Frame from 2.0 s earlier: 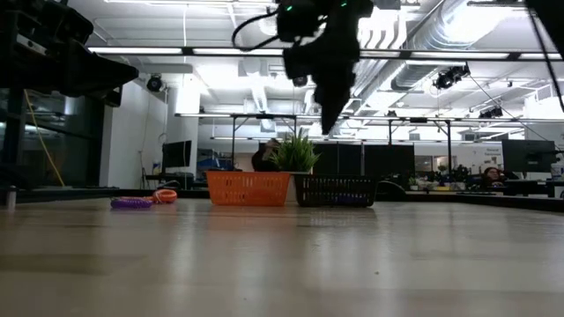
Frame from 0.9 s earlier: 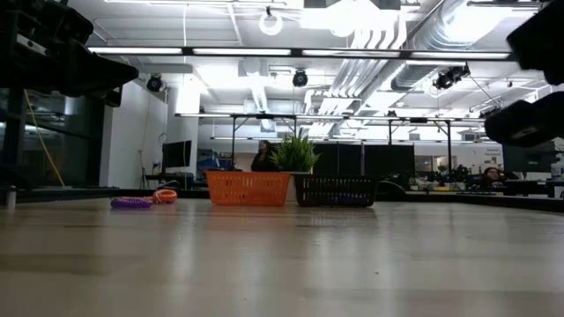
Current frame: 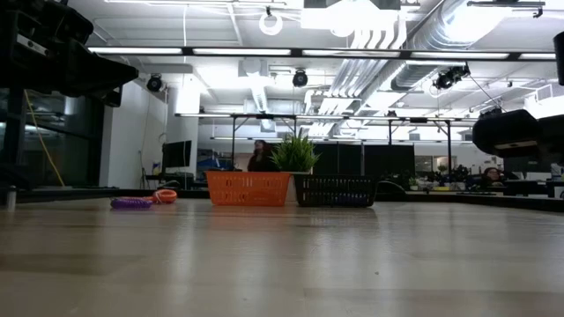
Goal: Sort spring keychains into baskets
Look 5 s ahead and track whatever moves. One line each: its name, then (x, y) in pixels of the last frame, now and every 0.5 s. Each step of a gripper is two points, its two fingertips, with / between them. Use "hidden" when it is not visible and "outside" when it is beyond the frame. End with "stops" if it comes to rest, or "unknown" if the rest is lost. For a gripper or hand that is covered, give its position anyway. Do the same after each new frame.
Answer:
orange spring keychain: hidden hidden (534, 154) (329, 44) (249, 98) (255, 120) (260, 142) (264, 155) hidden hidden hidden
robot's right gripper: outside outside (526, 155)/(519, 156) (329, 53)/(327, 55) (254, 98)/(255, 99) (258, 137)/(260, 137) (272, 148)/(274, 148) (270, 154)/(274, 155) (264, 156)/(271, 159) (265, 118)/(268, 125) (318, 82)/(315, 92)

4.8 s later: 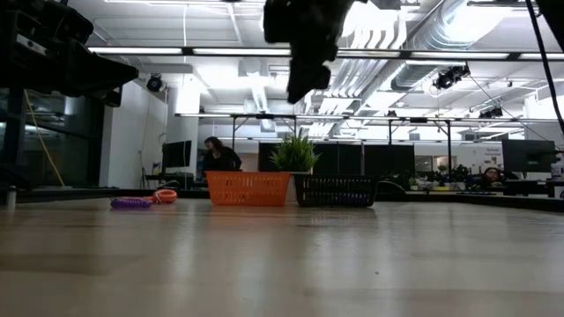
purple spring keychain: hidden hidden hidden hidden hidden hidden hidden hidden hidden (455, 110) (341, 97)
robot's right gripper: (291, 92)/(291, 100) (361, 60)/(355, 74) outside/(480, 17) outside outside outside outside outside outside (429, 102)/(428, 103) (334, 88)/(334, 88)

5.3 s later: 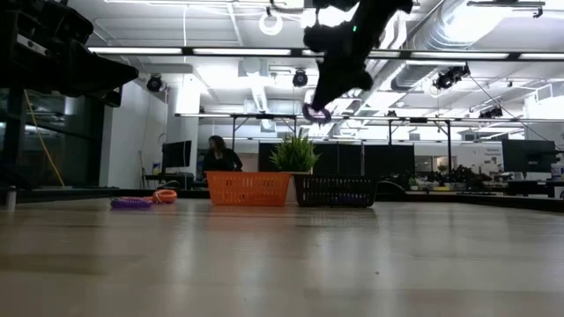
purple spring keychain: (316, 113) (335, 153) hidden hidden hidden hidden hidden hidden hidden hidden hidden
robot's right gripper: (314, 108)/(315, 108) (334, 148)/(335, 148) (324, 172)/(325, 172) (326, 174)/(331, 176) (324, 159)/(333, 163) (390, 127)/(396, 135) outside outside outside outside outside

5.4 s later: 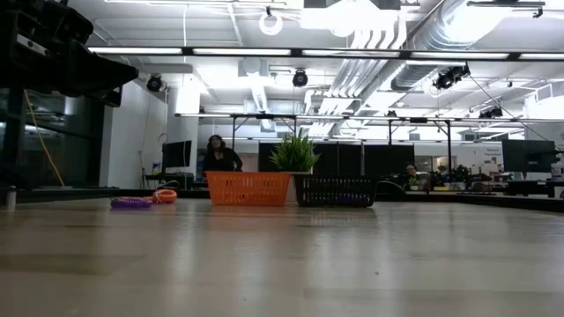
purple spring keychain: hidden hidden hidden hidden (534, 65) (456, 84) (358, 118) (337, 166) hidden hidden hidden
robot's right gripper: outside outside outside outside outside (439, 86)/(437, 87) (364, 121)/(366, 121) (343, 166)/(345, 167) (338, 170)/(345, 172) (350, 144)/(358, 149) (437, 104)/(436, 113)

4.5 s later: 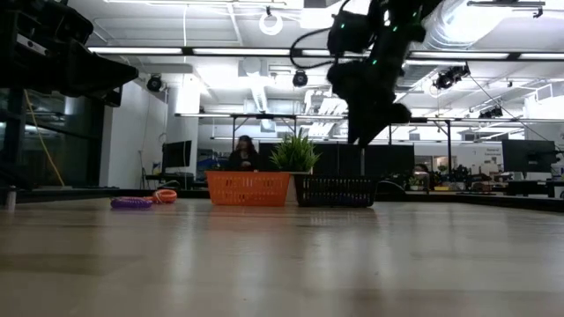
robot's right gripper: (350, 144)/(358, 149) (437, 104)/(436, 113) outside outside outside outside outside outside outside outside outside

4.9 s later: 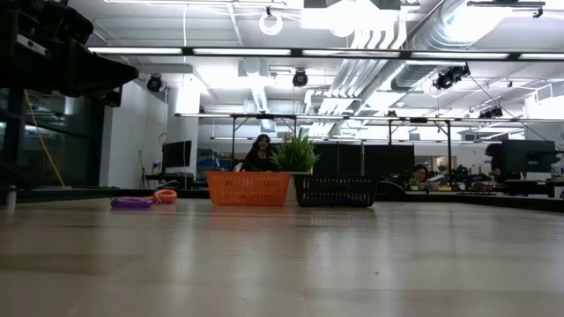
orange spring keychain: hidden (406, 104) (363, 112) (291, 125) (261, 144) (258, 163) hidden hidden hidden hidden hidden
robot's right gripper: outside (472, 143)/(472, 144) (333, 100)/(333, 100) (275, 119)/(276, 119) (266, 153)/(266, 153) (263, 157)/(267, 158) (254, 150)/(261, 155) (256, 112)/(258, 120) (313, 144)/(313, 149) (346, 133)/(342, 142) (411, 128)/(401, 138)

